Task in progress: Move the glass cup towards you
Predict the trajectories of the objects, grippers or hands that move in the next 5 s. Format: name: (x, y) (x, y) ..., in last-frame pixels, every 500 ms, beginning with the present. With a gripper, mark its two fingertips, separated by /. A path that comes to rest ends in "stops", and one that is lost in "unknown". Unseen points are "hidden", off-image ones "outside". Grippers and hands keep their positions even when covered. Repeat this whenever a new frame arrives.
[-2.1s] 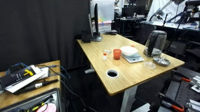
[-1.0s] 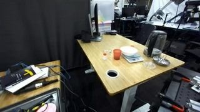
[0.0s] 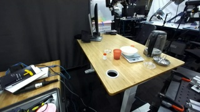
gripper: (125, 14)/(114, 15) (122, 17)/(111, 19) (121, 23)/(110, 24) (121, 23)/(110, 24) (120, 26)/(109, 26) (117, 29)/(108, 29) (117, 29)/(108, 29) (116, 31)/(108, 30) (117, 37)/(109, 37) (117, 41)/(109, 41) (118, 42)/(110, 43)

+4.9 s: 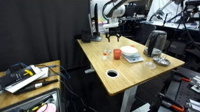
clear glass cup: (107, 48) (107, 48) (107, 48) (108, 48) (107, 47) (104, 42) (102, 38) (106, 37) (107, 38) (109, 41) (115, 41)
gripper: (118, 42)/(110, 42) (117, 44)/(111, 44) (116, 45)/(112, 45) (113, 46)/(112, 46) (111, 44)/(111, 44) (109, 39)/(108, 39) (107, 35)/(106, 35) (111, 33)/(111, 33) (112, 33)/(111, 33) (114, 37)/(113, 37) (120, 36)/(120, 36)

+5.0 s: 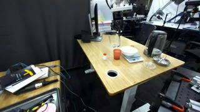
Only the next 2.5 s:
clear glass cup: (115, 41) (115, 42) (117, 46) (122, 53) (123, 59) (123, 61)
gripper: (120, 36)/(120, 36) (120, 36)/(120, 36) (122, 41)/(122, 41) (127, 47)/(127, 47) (128, 52)/(128, 53) (127, 53)/(127, 53)

